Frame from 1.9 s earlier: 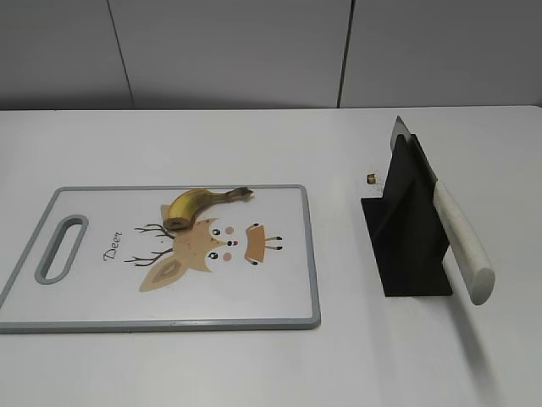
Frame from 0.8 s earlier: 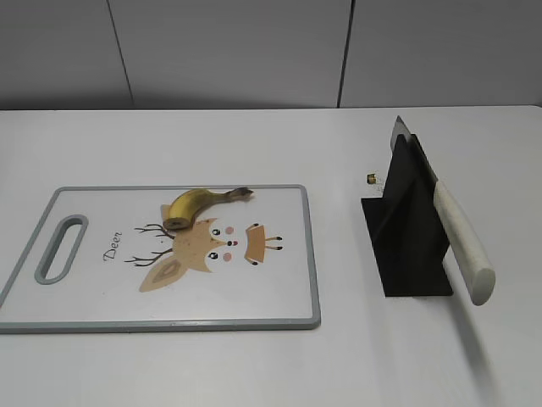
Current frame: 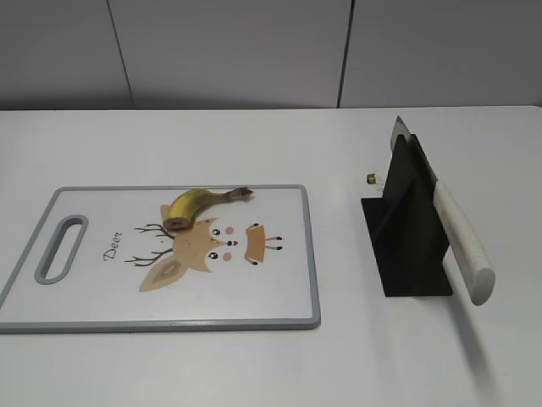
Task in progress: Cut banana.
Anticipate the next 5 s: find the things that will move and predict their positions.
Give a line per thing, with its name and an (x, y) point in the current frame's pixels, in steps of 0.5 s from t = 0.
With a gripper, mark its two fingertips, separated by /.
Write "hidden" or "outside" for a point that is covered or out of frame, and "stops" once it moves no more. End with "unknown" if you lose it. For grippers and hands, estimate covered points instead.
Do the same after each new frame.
white-handled knife: (443, 210) (443, 210) (443, 210) (443, 210) (443, 210) (443, 211) (445, 212) (447, 214) (454, 204) (468, 159) (443, 86)
robot's right gripper: outside outside (522, 208)/outside (457, 235)/(522, 229) (441, 259)/(494, 252) (442, 253)/(486, 247) (445, 256)/(480, 252) (463, 263)/(481, 261) (471, 254)/(490, 252) (479, 199)/(499, 198) (484, 112)/(502, 107)

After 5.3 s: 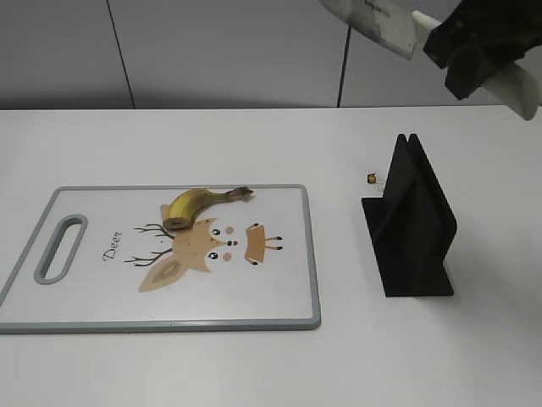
white-handled knife: (425, 40) (345, 38) (260, 72) (220, 112) (203, 126) (197, 130) (200, 140) (203, 155) (206, 171) (209, 186) (210, 194)
robot's left gripper: outside outside outside/(1, 52) (91, 66)/(83, 117) (112, 96)/(106, 140) (117, 113)/(113, 143) (119, 139)/(119, 140) (130, 168)/(130, 169) (135, 189)/(135, 190) (136, 194)/(136, 195) (138, 202)/(138, 203)
robot's right gripper: (466, 84)/(481, 75) (408, 70)/(414, 58) (344, 95)/(344, 83) (313, 129)/(311, 119) (289, 145)/(288, 135) (285, 148)/(283, 138) (284, 153)/(284, 144) (288, 171)/(289, 162) (285, 188)/(286, 178) (282, 197)/(284, 188) (283, 202)/(284, 193)

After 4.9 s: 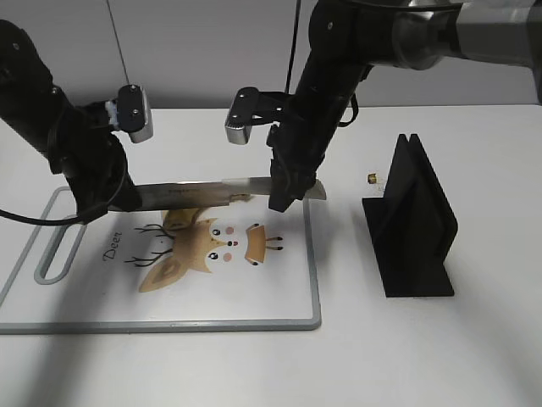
white-handled knife: (211, 194) (209, 194) (207, 196) (208, 202) (207, 207) (207, 212) (202, 194) (193, 150) (192, 128) (214, 123) (235, 99)
banana slice: (177, 221) (178, 218) (178, 216) (179, 216) (177, 221) (173, 231) (170, 215) (158, 173) (157, 152) (176, 144) (193, 117)
robot's left gripper: (138, 199)/(137, 200) (138, 198)/(138, 199) (134, 206)/(134, 207) (137, 213)/(138, 214) (136, 213)/(136, 215) (131, 221)/(131, 222) (126, 209)/(126, 209) (105, 161)/(105, 161) (96, 137)/(96, 142) (90, 101)/(95, 147) outside
robot's right gripper: (282, 201)/(283, 192) (282, 202)/(283, 193) (280, 208)/(281, 198) (280, 215)/(281, 205) (280, 221)/(282, 211) (282, 220)/(283, 211) (284, 205)/(285, 195) (286, 155)/(286, 145) (288, 138)/(288, 126) (298, 137)/(298, 128) (307, 116)/(310, 107)

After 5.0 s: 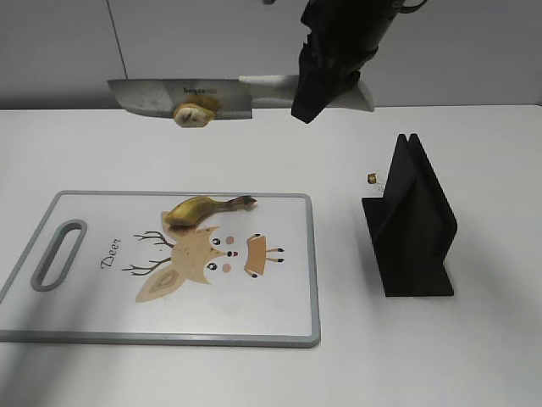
white-handled knife: (236, 97) (289, 69) (371, 105) (440, 128) (482, 134) (491, 151) (478, 168) (464, 175) (469, 172) (462, 186) (448, 203)
banana slice: (194, 115) (235, 77) (299, 99) (373, 107) (422, 110) (434, 124) (423, 138) (411, 146) (418, 143) (416, 154) (415, 154)
robot's right gripper: (307, 114)/(311, 106) (341, 101)/(351, 95) (397, 141)/(412, 138) (454, 162)/(473, 161) (513, 175)/(534, 175) (508, 190)/(529, 190) (485, 196)/(505, 196) (471, 208)/(489, 208) (474, 206)/(493, 207) (468, 217)/(487, 217) (451, 237)/(469, 238)

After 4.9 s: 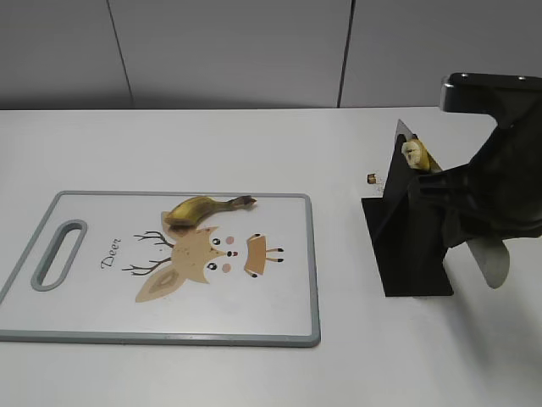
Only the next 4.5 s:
white-handled knife: (451, 203) (442, 202) (440, 206) stops
robot's right gripper: (456, 234)/(474, 234) (444, 237)/(461, 237) (419, 234)/(485, 235) (483, 160)/outside outside outside stops

